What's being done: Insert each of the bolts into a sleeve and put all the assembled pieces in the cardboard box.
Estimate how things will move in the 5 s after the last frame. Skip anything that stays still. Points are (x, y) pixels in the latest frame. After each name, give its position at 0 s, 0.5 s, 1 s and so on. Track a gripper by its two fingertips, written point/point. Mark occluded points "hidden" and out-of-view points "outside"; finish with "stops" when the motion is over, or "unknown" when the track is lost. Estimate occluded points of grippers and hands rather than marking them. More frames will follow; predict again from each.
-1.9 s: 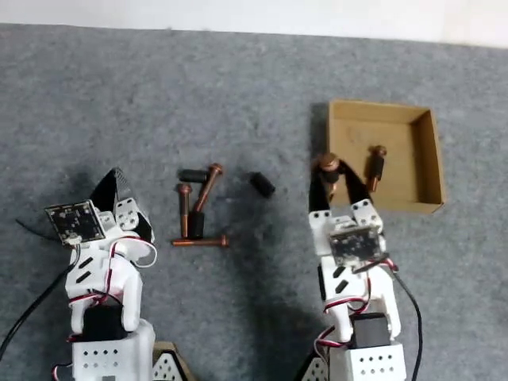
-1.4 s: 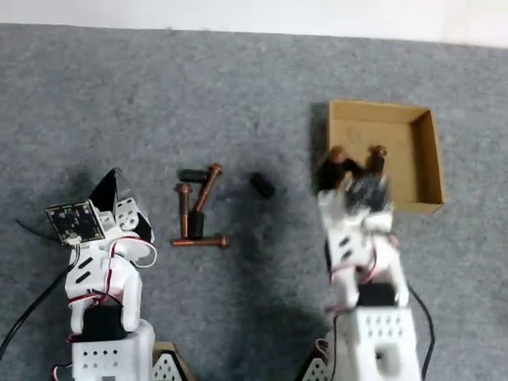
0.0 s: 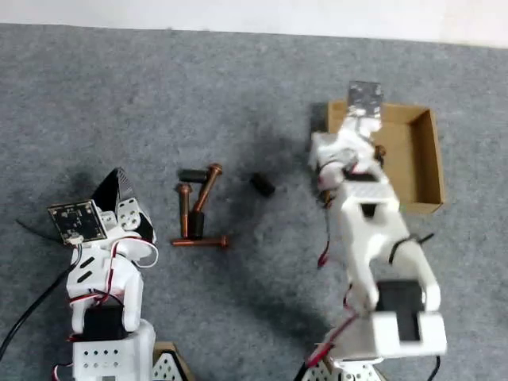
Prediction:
black sleeve: (262, 185) hidden hidden hidden hidden hidden (275, 198) stops
left gripper: (116, 169)/(121, 168) (116, 170)/(121, 169) (116, 170)/(121, 169) (116, 170)/(121, 169) (116, 170)/(121, 169) (129, 173)/(140, 173) (142, 176)/(158, 177) (153, 183)/(171, 184) (163, 191)/(183, 192) (173, 198)/(195, 200) (169, 196)/(190, 197)
right gripper: (322, 146)/(356, 143) (261, 169)/(291, 157) (248, 185)/(273, 171) (251, 185)/(271, 174) (255, 186)/(268, 177) (260, 189)/(273, 181) (265, 192)/(278, 184) stops

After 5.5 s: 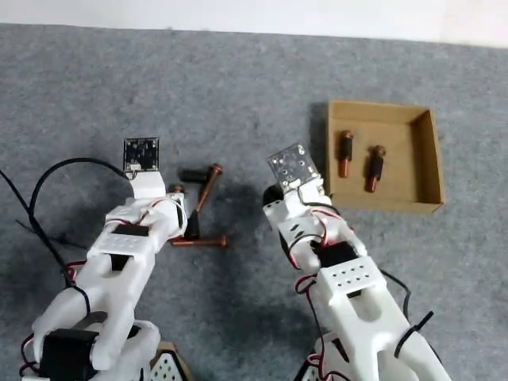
black sleeve: (275, 198) (275, 198) (275, 198) (275, 198) (275, 198) (275, 198) (275, 198) (274, 198) (265, 203) (251, 209) (238, 215)
copper bolt: (180, 210) (180, 210) (179, 210) (179, 210) (179, 210) (179, 210) (179, 210) (174, 211) (168, 208) (170, 199) (172, 191)
left gripper: (164, 194)/(186, 194) (165, 197)/(186, 196) (165, 200)/(187, 198) (165, 200)/(187, 198) (166, 200)/(187, 198) (167, 199)/(187, 198) (168, 198)/(186, 198) (170, 198)/(180, 198) (161, 194)/(172, 193) (161, 186)/(172, 183) (161, 177)/(172, 173)
right gripper: (266, 193)/(279, 185) (266, 193)/(279, 185) (266, 193)/(279, 185) (266, 193)/(279, 185) (266, 193)/(279, 185) (266, 193)/(279, 185) (266, 193)/(279, 185) (264, 194)/(277, 186) (253, 197)/(267, 189) (239, 204)/(252, 195) (224, 211)/(237, 200)

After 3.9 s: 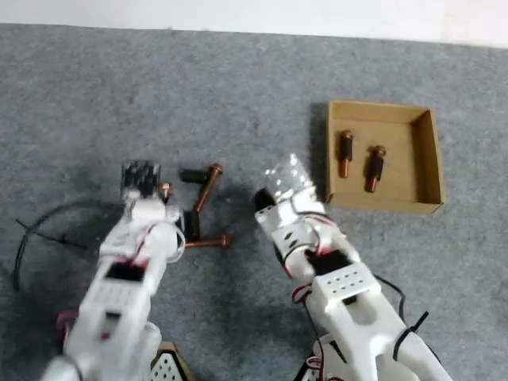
black sleeve: (268, 202) (254, 208) (241, 214) (227, 220) (228, 219) (229, 218) (230, 217) (231, 216) (229, 218) (241, 211) (248, 206)
copper bolt: (167, 210) (170, 201) (172, 193) (174, 184) (177, 181) (183, 181) (191, 183) (194, 184) (177, 181) (168, 197) (159, 204)
left gripper: (161, 196)/(171, 195) (161, 188)/(172, 185) (161, 179)/(172, 175) (160, 171)/(172, 165) (163, 168)/(175, 162) (168, 168)/(180, 162) (177, 170)/(189, 164) (180, 171)/(192, 165) (163, 168)/(174, 163) (157, 184)/(169, 180) (150, 191)/(162, 186)
right gripper: (256, 196)/(270, 188) (242, 203)/(255, 194) (227, 209)/(240, 199) (212, 216)/(225, 205) (213, 215)/(227, 204) (214, 214)/(228, 203) (216, 213)/(229, 202) (216, 212)/(230, 201) (214, 214)/(228, 203) (227, 207)/(241, 195) (234, 202)/(248, 191)

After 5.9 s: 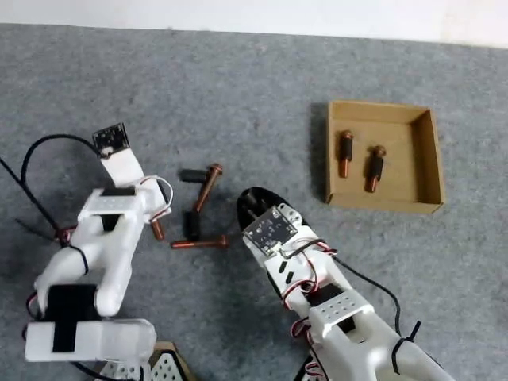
black sleeve: (253, 204) (253, 204) (253, 204) (244, 209) (238, 212) (238, 212) (238, 212) (236, 211) (233, 209) stops
copper bolt: (150, 214) (150, 213) (148, 214) (148, 194) (163, 164) (202, 175) (211, 176) (206, 176) (202, 177) (202, 177) (208, 179)
left gripper: (140, 203)/(150, 199) (137, 199)/(148, 194) (136, 199)/(146, 194) (136, 180)/(147, 175) (149, 149)/(162, 143) (187, 161)/(202, 156) (195, 164)/(210, 158) (191, 165)/(205, 158) (186, 166)/(199, 159) (186, 166)/(199, 159) (193, 168)/(206, 162)
right gripper: (240, 199)/(254, 189) (240, 199)/(254, 189) (240, 199)/(254, 189) (230, 204)/(244, 194) (223, 208)/(237, 197) (223, 208)/(237, 197) (223, 208)/(237, 197) (221, 207)/(235, 195) (217, 206)/(232, 193) stops

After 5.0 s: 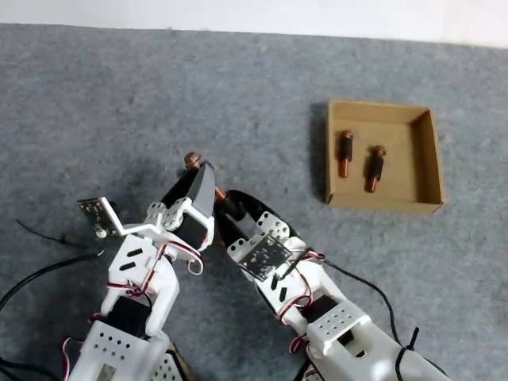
black sleeve: (231, 207) (231, 208) (231, 208) (233, 210) (232, 209) (245, 201) (259, 194) (293, 183) (324, 170) (342, 156) (355, 147)
copper bolt: (208, 179) (208, 181) (208, 182) (227, 206) (230, 207) (245, 201) (259, 195) (294, 185) (324, 173) (342, 160) (355, 152)
left gripper: (193, 168)/(206, 162) (193, 169)/(206, 163) (193, 171)/(206, 164) (212, 196)/(227, 189) (211, 198)/(252, 194) (196, 192)/(235, 182) (180, 186)/(218, 171) (159, 174)/(177, 166) (148, 168)/(155, 166) stops
right gripper: (216, 205)/(230, 191) (216, 205)/(230, 192) (216, 206)/(230, 192) (218, 207)/(233, 194) (218, 206)/(233, 193) (231, 198)/(247, 185) (244, 191)/(261, 178) (279, 180)/(298, 169) (317, 166)/(340, 159) (348, 152)/(377, 150) (369, 139)/(403, 141)

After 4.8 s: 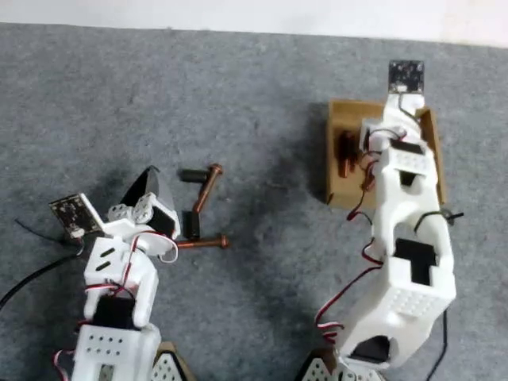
black sleeve: (353, 147) (359, 146) (366, 146) (371, 147) stops
copper bolt: (353, 152) (358, 152) (365, 153) (369, 153) stops
left gripper: (148, 167)/(154, 166) (148, 167)/(154, 166) (148, 167)/(154, 166) (148, 167)/(154, 166) (133, 172)/(139, 171) (108, 186)/(114, 185) (104, 197)/(110, 197) (102, 201)/(108, 200) stops
right gripper: (367, 143)/(398, 144) (373, 133)/(409, 136) (338, 165)/(377, 164) (312, 185)/(352, 181) (314, 176)/(354, 171) (314, 176)/(354, 171) (311, 183)/(347, 179) (279, 185)/(309, 179) (228, 174)/(257, 164) (204, 176)/(230, 167) (198, 178)/(222, 168)

